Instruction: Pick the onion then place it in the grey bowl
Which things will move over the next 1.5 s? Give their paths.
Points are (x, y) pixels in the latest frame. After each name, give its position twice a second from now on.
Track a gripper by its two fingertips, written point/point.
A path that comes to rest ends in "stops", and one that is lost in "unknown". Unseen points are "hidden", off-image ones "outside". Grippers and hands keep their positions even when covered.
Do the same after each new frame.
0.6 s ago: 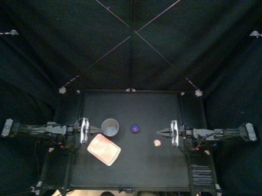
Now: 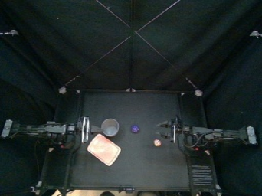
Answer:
right gripper: (155, 126)/(155, 133) (162, 134)/(158, 143) (162, 136)/(159, 144) (159, 136)/(156, 144)

